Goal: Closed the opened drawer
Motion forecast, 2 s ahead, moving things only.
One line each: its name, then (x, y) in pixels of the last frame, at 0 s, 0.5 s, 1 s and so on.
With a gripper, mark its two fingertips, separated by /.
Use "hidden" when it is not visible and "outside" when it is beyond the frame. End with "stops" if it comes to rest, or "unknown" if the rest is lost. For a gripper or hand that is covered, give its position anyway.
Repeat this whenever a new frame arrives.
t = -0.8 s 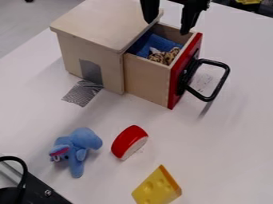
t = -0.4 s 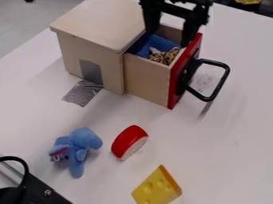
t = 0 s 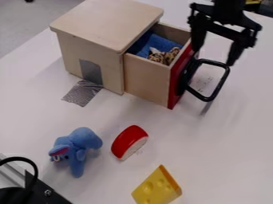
wooden drawer with red front and black handle: (161, 64) (161, 64) (162, 64) (156, 64) (134, 57)
black robot gripper: (196, 51)/(229, 66) (211, 75)/(241, 89) (210, 96)/(227, 106) (202, 105)/(212, 112) (177, 94)/(185, 99)

